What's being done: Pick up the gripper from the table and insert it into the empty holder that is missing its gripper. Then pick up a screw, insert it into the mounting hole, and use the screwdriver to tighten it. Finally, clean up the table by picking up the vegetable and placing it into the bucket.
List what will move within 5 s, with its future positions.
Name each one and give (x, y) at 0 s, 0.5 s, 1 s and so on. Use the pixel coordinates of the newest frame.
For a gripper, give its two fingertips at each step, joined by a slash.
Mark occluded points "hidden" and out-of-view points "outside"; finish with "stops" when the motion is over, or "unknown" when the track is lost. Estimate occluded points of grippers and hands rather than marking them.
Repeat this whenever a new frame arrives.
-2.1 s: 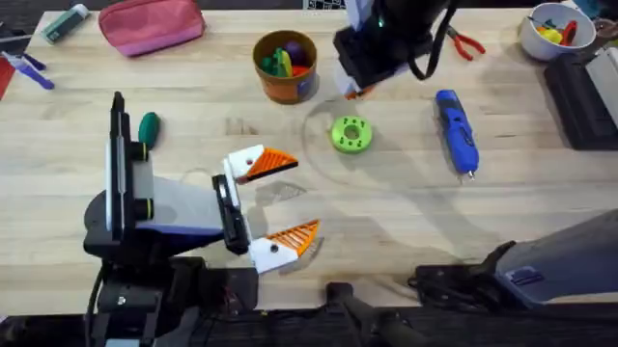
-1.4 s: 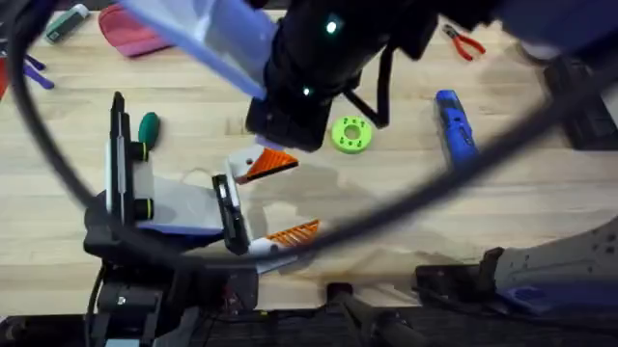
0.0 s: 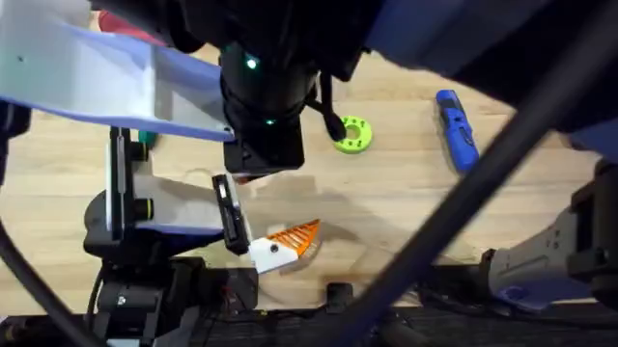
right gripper: (257, 163)/(257, 157) (254, 164)/(254, 158) (254, 164)/(254, 158) (254, 164)/(254, 158) (253, 164)/(253, 158) (251, 164)/(251, 158) (249, 165)/(250, 156) (246, 173)/(249, 148) (243, 181)/(249, 140) (251, 159)/(271, 110) (313, 124)/(357, 87)

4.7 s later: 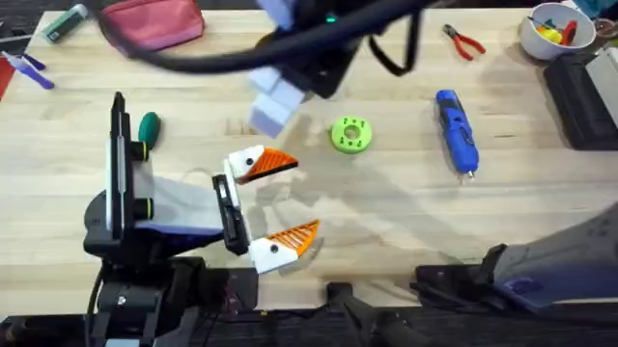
small black screw: (249, 161) (249, 161) (249, 161) (249, 161) (249, 161) (253, 175) (257, 190) stops
left gripper: (297, 163)/(319, 221) (297, 163)/(319, 221) (297, 163)/(319, 221) (297, 163)/(319, 221) (297, 163)/(319, 221) (302, 175)/(313, 206) (307, 188)/(308, 191) stops
right gripper: (261, 133)/(294, 85) (349, 119)/(400, 88) (420, 116)/(484, 113) (425, 113)/(488, 114) (425, 113)/(487, 114) (424, 111)/(486, 112) (424, 110)/(486, 111) (432, 106)/(493, 107) (438, 104)/(498, 104) (436, 114)/(493, 111) (434, 123)/(487, 118)

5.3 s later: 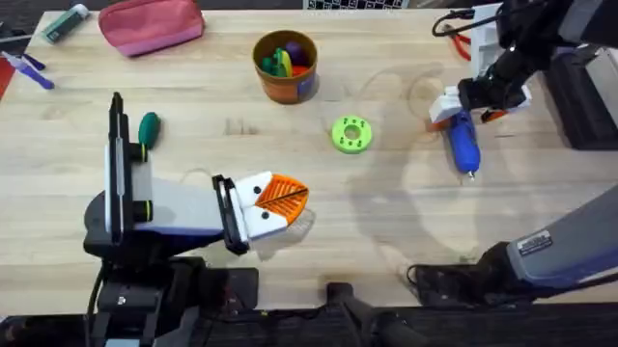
blue electric screwdriver: (461, 133) (460, 132) (460, 132) (461, 132) (446, 96) (443, 49) (439, 2) (363, 16) (263, 56) (251, 64) (236, 72)
right gripper: (433, 129)/(484, 121) (439, 128)/(477, 121) (445, 126)/(472, 122) (446, 125)/(474, 122) (431, 85)/(460, 83) outside outside outside (232, 17)/(243, 0) (223, 40)/(234, 8) (211, 67)/(221, 23)

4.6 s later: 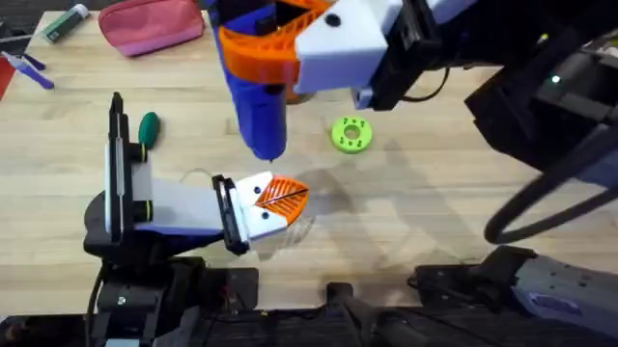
blue electric screwdriver: (249, 66) (232, 73) (216, 80) (208, 95) (204, 103) (207, 97) (211, 99) (208, 103) (209, 107) stops
right gripper: (221, 44)/(232, 10) (208, 73)/(218, 26) (195, 102)/(204, 42) (191, 119)/(200, 56) (189, 128)/(196, 66) (194, 124)/(200, 61) (198, 125)/(204, 62) (197, 130)/(202, 66) (197, 132)/(202, 70) stops

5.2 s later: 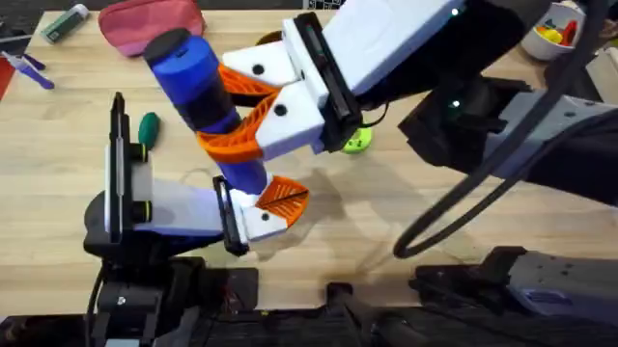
blue electric screwdriver: (209, 111) (201, 40) (297, 53) (393, 65) (432, 93) (421, 122) stops
small black screw: hidden (258, 192) (258, 192) (258, 192) (258, 192) (258, 192) (258, 192) (257, 189) (253, 172) (245, 158) (227, 149)
left gripper: (307, 190)/(308, 193) (308, 191)/(309, 194) (308, 191)/(309, 194) (308, 191)/(309, 194) (308, 191)/(309, 194) (308, 191)/(309, 194) (308, 191)/(309, 194) (307, 189)/(310, 195) (302, 173)/(316, 215) (294, 156)/(318, 211) (276, 146)/(309, 190)
right gripper: (198, 137)/(202, 75) (159, 14)/(174, 0) (262, 45)/(279, 15) (365, 75)/(383, 31) (403, 102)/(417, 77) (398, 129)/(407, 108) (396, 143)/(408, 102) (395, 92)/(426, 52) (392, 42)/(426, 13) (402, 57)/(438, 28) (397, 115)/(427, 105)

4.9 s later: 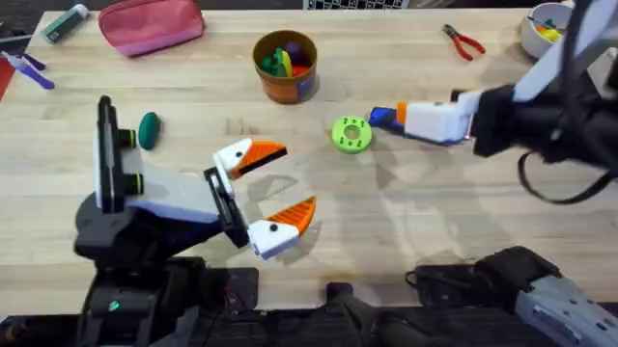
green toy cucumber: (149, 131) (149, 131) (149, 131) (149, 131) (149, 131) (149, 131) (149, 131) (149, 131) (143, 130) (187, 74) (231, 19)
small black screw: (238, 153) (180, 134) hidden hidden hidden hidden hidden hidden hidden hidden hidden
left gripper: (287, 149)/(315, 197) (234, 130)/(286, 161) (201, 120)/(249, 144) (167, 110)/(212, 126) (134, 100)/(175, 109) (132, 111)/(172, 118) (130, 122)/(168, 127) (127, 133)/(165, 136) (141, 136)/(150, 136) (186, 77)/(197, 79) (231, 18)/(244, 23)
right gripper: (398, 114)/(430, 102) (392, 120)/(415, 115) stops

